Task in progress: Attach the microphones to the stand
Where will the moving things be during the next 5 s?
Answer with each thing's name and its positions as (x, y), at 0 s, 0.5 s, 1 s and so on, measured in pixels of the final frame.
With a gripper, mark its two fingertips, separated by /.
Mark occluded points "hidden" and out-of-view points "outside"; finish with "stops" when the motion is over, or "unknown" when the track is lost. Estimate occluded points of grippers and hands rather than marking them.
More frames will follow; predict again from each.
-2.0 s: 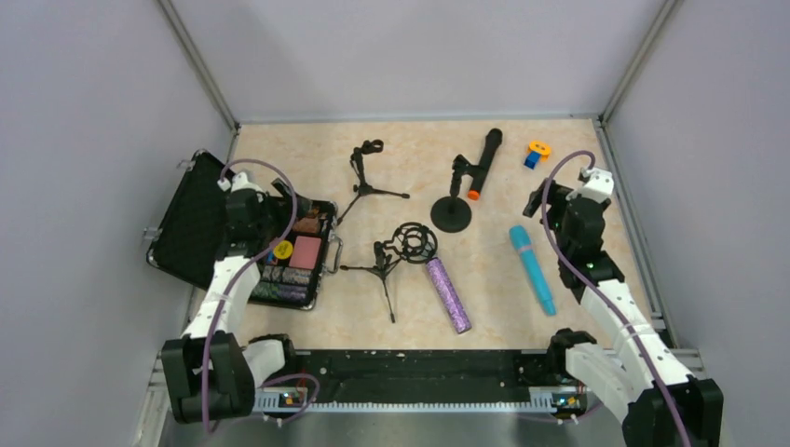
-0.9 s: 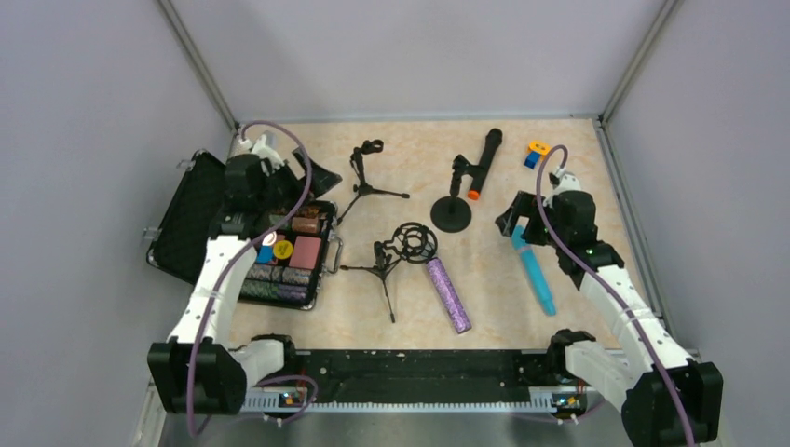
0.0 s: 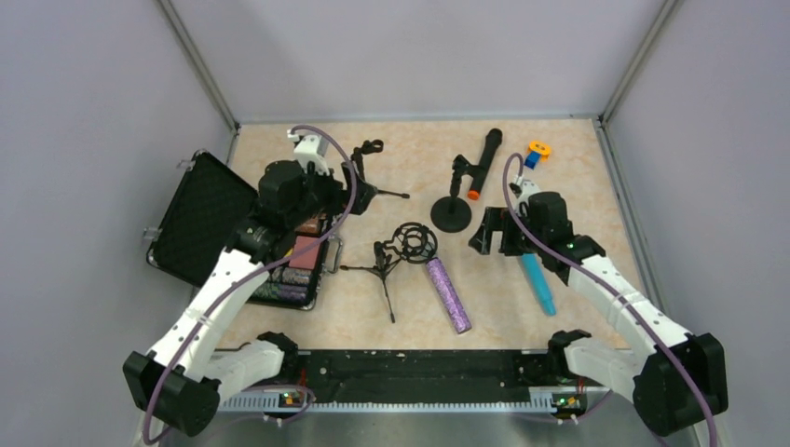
purple glitter microphone: (446, 289) (446, 289) (446, 289) (453, 282) (471, 269) (476, 265) stops
left gripper: (377, 191)/(347, 163) (373, 186)/(336, 167) (372, 188)/(336, 168) (372, 189)/(336, 170) (372, 190)/(336, 171) (373, 191)/(336, 173) (374, 192)/(338, 174) (376, 195)/(343, 174) stops
right gripper: (472, 247)/(504, 253) (452, 279)/(483, 281) (442, 300)/(470, 300) (450, 300)/(475, 294) (468, 291)/(491, 285) (467, 287)/(497, 284) (460, 276)/(494, 274) (460, 278)/(494, 271) (460, 277)/(493, 268) (461, 270)/(490, 263) (464, 265)/(488, 259)

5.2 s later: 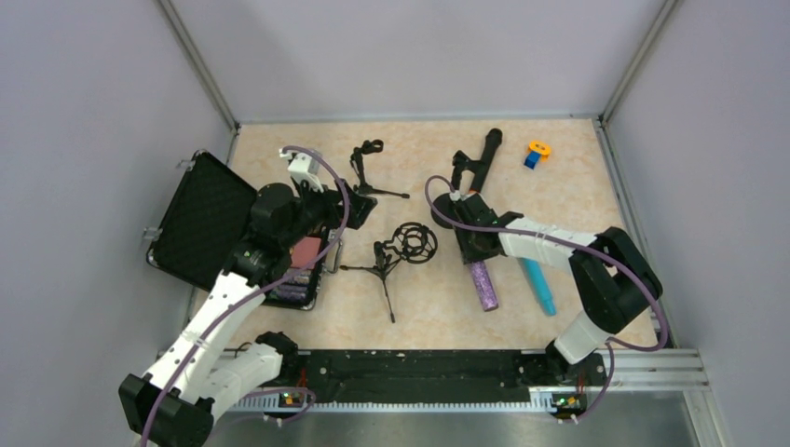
purple glitter microphone: (478, 265) (474, 259) (470, 255) (464, 253) (453, 240) (445, 225) (444, 215) (443, 205) (434, 200) (431, 207) (435, 216)
left gripper: (377, 201)/(342, 180) (378, 218)/(345, 192) (380, 233)/(347, 202) (384, 232)/(349, 207) (393, 232)/(364, 213) (409, 241)/(394, 224) (426, 248)/(410, 228) (443, 256)/(427, 232) (444, 261)/(430, 237) (440, 268)/(428, 246) (441, 275)/(429, 254)
right gripper: (465, 263)/(486, 258) (461, 256)/(482, 255) (456, 250)/(478, 253) (449, 248)/(472, 254) (439, 237)/(461, 241) (433, 226)/(454, 220) (431, 219)/(454, 209) (430, 212)/(453, 199) (430, 219)/(446, 199) (427, 225)/(443, 202) (423, 219)/(446, 201)

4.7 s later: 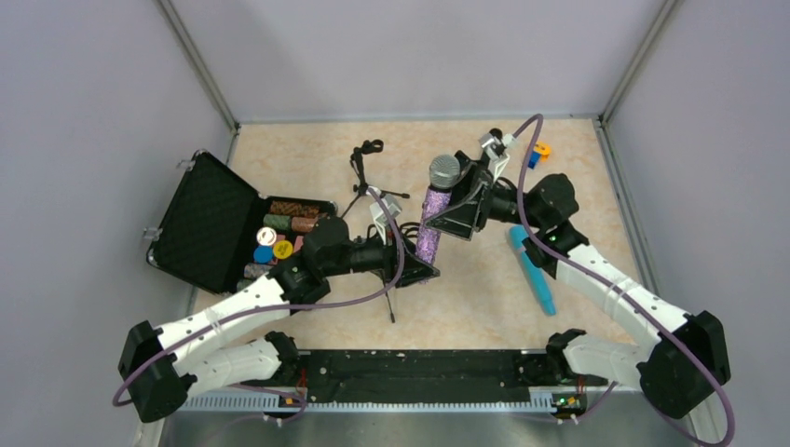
purple glitter microphone: (434, 214) (436, 219) (443, 222) (450, 225) (454, 234) (454, 238) (453, 237) (450, 235) (450, 229) (450, 221) (451, 214)
left gripper: (441, 273)/(428, 252) (442, 278)/(430, 256) (439, 267)/(431, 246) (436, 256)/(432, 236) (420, 209)/(395, 192) (382, 184)/(341, 161) (381, 194)/(343, 164) (390, 189)/(355, 156) (393, 197)/(359, 162) (394, 211)/(363, 177) (393, 227)/(367, 192)
right gripper: (423, 222)/(446, 202) (422, 216)/(446, 200) (429, 218)/(452, 205) (436, 220)/(459, 209) (440, 227)/(463, 218) (441, 231)/(464, 222) (440, 230)/(463, 221) (436, 228)/(460, 219) (436, 223)/(461, 214) (437, 217)/(462, 208) (439, 212)/(465, 202)

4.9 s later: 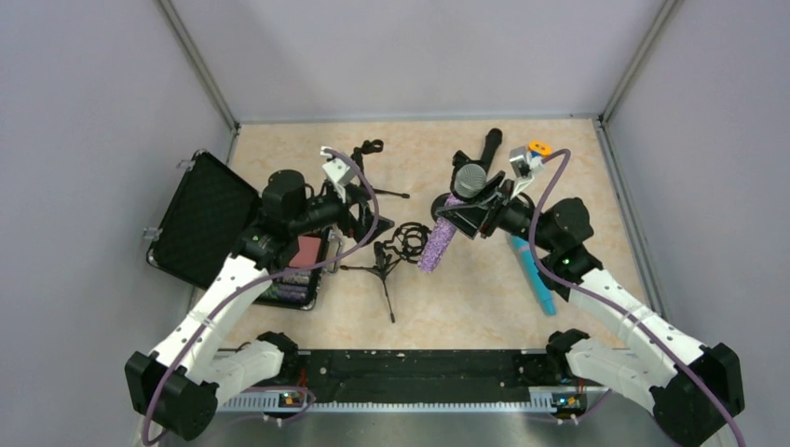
left gripper: (395, 223)/(365, 189) (383, 250)/(379, 210) (384, 265)/(383, 226) (386, 269)/(386, 234) (391, 269)/(390, 247) (395, 273)/(394, 254) (393, 279)/(390, 242) (390, 284)/(386, 231) stops

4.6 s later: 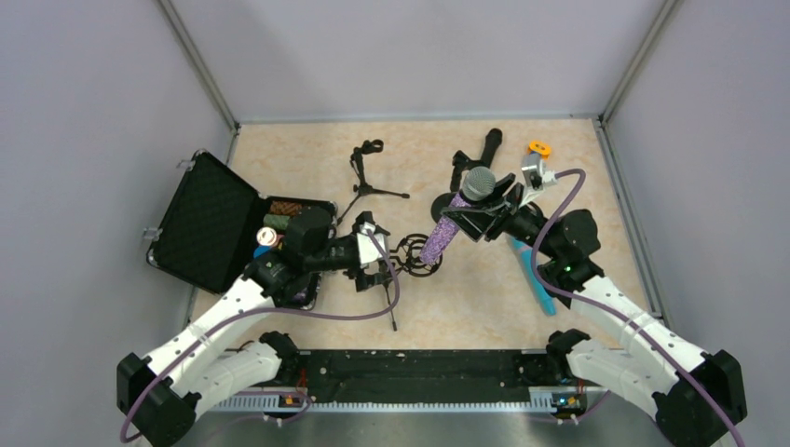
purple glitter microphone: (456, 214) (454, 212) (453, 210) (448, 210) (443, 210) (441, 214) (440, 219) (438, 221) (437, 223) (436, 225) (432, 232)
left gripper: (390, 284)/(386, 232) (392, 282)/(389, 237) (394, 280)/(391, 242) (395, 277)/(393, 249) (397, 274)/(396, 255) stops
right gripper: (442, 211)/(468, 204) (441, 211)/(467, 203) (439, 211)/(465, 202) (433, 212)/(459, 204) (426, 212)/(452, 205) (424, 216)/(450, 208) (424, 220)/(449, 213) (421, 223)/(448, 216) (419, 225)/(445, 219) (416, 227)/(443, 222) (414, 235)/(440, 230)

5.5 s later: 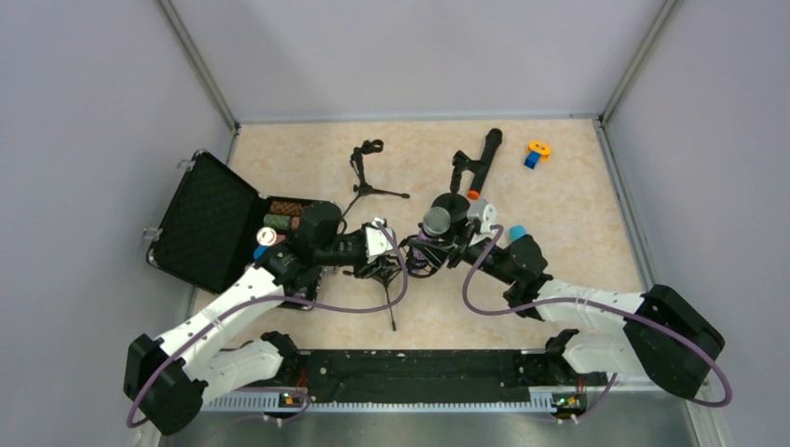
purple glitter microphone: (427, 240) (426, 241) (423, 243) (423, 243) (423, 243) (420, 237) (414, 227) (400, 217) (388, 213) (374, 214) (373, 214)
black tripod stand with ring shock mount: (399, 267) (399, 267) (399, 265) (399, 265) (399, 265) (398, 263) (395, 258) (390, 255) (385, 253) stops
left gripper: (397, 273)/(396, 257) (397, 273)/(396, 257) (393, 280)/(390, 232) (385, 273)/(382, 215) (378, 271)/(371, 215) (373, 272)/(366, 218) (372, 274)/(364, 219) (372, 275)/(363, 222) (368, 274)/(356, 223) (360, 272)/(343, 223) (353, 259)/(328, 219)
right gripper: (411, 243)/(437, 238) (410, 243)/(436, 240) (413, 248)/(439, 216) (430, 259)/(448, 227) (432, 296)/(443, 263) (427, 297)/(437, 266) (416, 277)/(432, 249) (402, 255)/(422, 232) (393, 245)/(415, 222) (384, 242)/(410, 216) (389, 233)/(416, 206)

